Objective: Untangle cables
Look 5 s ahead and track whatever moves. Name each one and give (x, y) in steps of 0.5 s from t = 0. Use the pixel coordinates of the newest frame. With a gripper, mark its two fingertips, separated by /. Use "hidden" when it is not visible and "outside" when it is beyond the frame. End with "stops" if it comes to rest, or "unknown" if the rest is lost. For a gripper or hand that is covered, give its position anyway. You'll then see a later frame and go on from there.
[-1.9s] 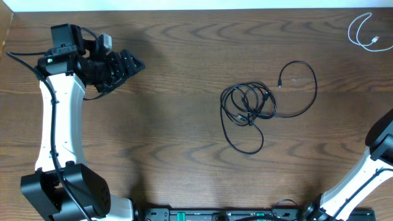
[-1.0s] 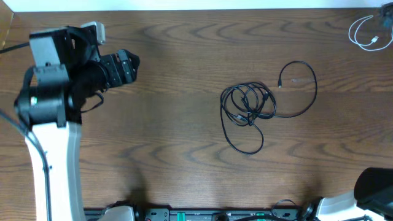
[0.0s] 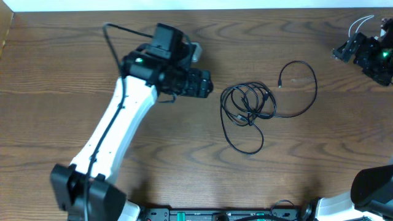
long black cable: (246, 112) (246, 112) (246, 112) (246, 112) (246, 112) (248, 113) (246, 115) (226, 101) (211, 91) (204, 89) (197, 86)
short black cable: (281, 96) (281, 96) (281, 96) (281, 96) (281, 96) (282, 98) (280, 106) (252, 102) (233, 100) (227, 99) (222, 98)
robot's left gripper: (189, 86)/(214, 89) (216, 106)/(237, 108) (223, 125)/(242, 125) (225, 125)/(242, 124) (225, 122)/(241, 122) (231, 123)/(244, 124) (232, 120)/(233, 121) (230, 63)/(232, 63) (206, 42)/(208, 42) (196, 42)/(197, 42) (195, 41)/(196, 41)
robot's right gripper: (335, 51)/(362, 67) (335, 52)/(362, 68) (335, 52)/(362, 68) (335, 53)/(362, 69) (335, 53)/(362, 69) (335, 53)/(362, 69) (335, 54)/(362, 69) (308, 54)/(337, 65) (274, 57)/(302, 60) (250, 59)/(276, 58) (218, 76)/(238, 74)

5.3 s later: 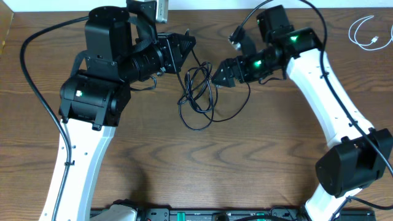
long black cable: (193, 85) (201, 78) (209, 72) (198, 59) (199, 69) (227, 90) (230, 95) (230, 95) (230, 95) (225, 92) (213, 84)
short black cable: (219, 97) (228, 85) (238, 73) (253, 67) (275, 73) (291, 90) (295, 96) (295, 96) (295, 96) (282, 94) (250, 88)
robot's left gripper: (192, 39)/(193, 39) (192, 39)/(193, 39) (189, 37)/(190, 37) (90, 23)/(91, 22) (74, 32)/(75, 31) (33, 45)/(34, 44) (106, 48)/(107, 48) (181, 67)/(197, 67) (232, 89)/(252, 84) (238, 93)/(254, 86) (244, 84)/(245, 84)
robot's right gripper: (212, 82)/(232, 78) (212, 96)/(237, 92) (241, 92)/(265, 91) (276, 84)/(300, 88) (295, 83)/(314, 91) (298, 83)/(316, 89) (259, 70)/(275, 69) (309, 47)/(335, 54) (319, 50)/(344, 59) (319, 54)/(344, 62) (315, 53)/(341, 62)

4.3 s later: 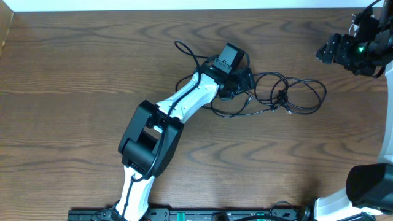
long black cable: (230, 95) (218, 87) (206, 80) (194, 79) (183, 82) (173, 72) (167, 73) (166, 75) (178, 66) (207, 49) (229, 50)
short black cable: (295, 96) (263, 90) (231, 85) (216, 89) (213, 99) (212, 101) (212, 101) (211, 101) (214, 88) (245, 74) (290, 81)
robot's left gripper: (236, 90)/(255, 83) (250, 88)/(251, 88) (228, 54)/(229, 54) (222, 45)/(223, 45) (190, 31)/(191, 31) outside outside (100, 5)/(101, 5) (118, 22)/(119, 22) (144, 24)/(146, 23) (151, 40)/(154, 40)
robot's right gripper: (318, 53)/(344, 62) (318, 54)/(344, 62) (291, 54)/(316, 59) (247, 57)/(268, 57) (230, 68)/(249, 68) (222, 69)/(240, 67) (183, 94)/(195, 79) (169, 114)/(175, 106) (183, 64)/(183, 64) outside (266, 10)/(266, 10)

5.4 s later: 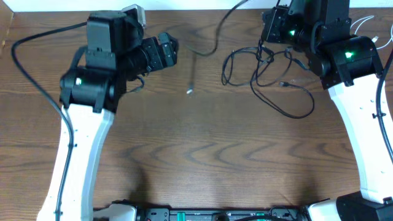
long black cable: (238, 52) (246, 61) (242, 59) (239, 57) (237, 55) (236, 54) (232, 59) (210, 81) (193, 92) (188, 90) (185, 90)
short black cable: (281, 88) (280, 92) (280, 92) (279, 91) (277, 89) (276, 88) (267, 91) (264, 90) (262, 92) (255, 96) (252, 98)
robot's left gripper: (148, 50)/(177, 44) (182, 59)/(203, 59) (227, 70)/(242, 78) (241, 61)/(257, 68) (241, 59)/(254, 62) (247, 55)/(249, 55) (215, 75)/(216, 74) (180, 90)/(181, 90) (183, 85)/(184, 85) (181, 62)/(182, 62) (181, 65)/(182, 65)
robot's right gripper: (264, 17)/(264, 17) (260, 26)/(260, 26) (252, 28)/(252, 28) (249, 30)/(249, 30) (248, 31)/(248, 31) (246, 35)/(246, 35) (261, 31)/(261, 31) (322, 6)/(322, 6) (310, 21)/(315, 24) (228, 54)/(247, 44) (198, 81)/(211, 68)

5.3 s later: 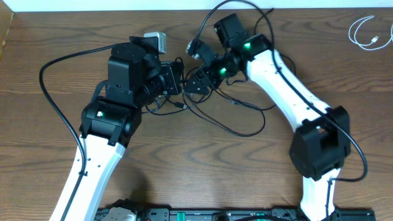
long black cable: (185, 90) (200, 69) (190, 59) (175, 63) (175, 82) (176, 95) stops
short black cable: (252, 98) (252, 101) (278, 91) (282, 93) (277, 96) (273, 98) (273, 98) (273, 98) (273, 98) (281, 94) (292, 89)
robot's left gripper: (181, 65)/(182, 65) (170, 63)/(171, 63) (103, 45)/(104, 45) (67, 52)/(68, 51) (76, 65)/(77, 64) (128, 70)/(129, 70) (113, 77)/(114, 77) (115, 93)/(116, 92) stops
robot's right gripper: (186, 89)/(196, 78) (235, 67)/(235, 67) (270, 64)/(270, 64) (261, 70)/(261, 70) (244, 68)/(251, 67) (233, 64)/(245, 62) (208, 89)/(221, 89) (240, 74)/(259, 74) (241, 83)/(259, 79) (284, 88)/(305, 87) (290, 78)/(315, 78)

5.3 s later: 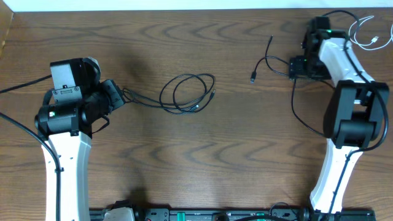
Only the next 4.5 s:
short black cable: (298, 86) (300, 87) (303, 88) (295, 90) (312, 72) (356, 77) (366, 89) (371, 95) stops
robot's left gripper: (116, 94)/(117, 93) (116, 94)/(118, 94) (116, 94)/(118, 94) (116, 94)/(118, 94) (116, 94)/(118, 94) (116, 94)/(118, 94) (117, 95)/(118, 94) (117, 95)/(118, 94) (124, 88)/(125, 88) (148, 83)/(149, 82)
robot's right gripper: (293, 76)/(318, 77) (298, 79)/(323, 77) (303, 85)/(323, 83) (304, 86)/(304, 86) (329, 47)/(329, 47) outside outside outside (363, 38)/(388, 52) (274, 42)/(298, 47)

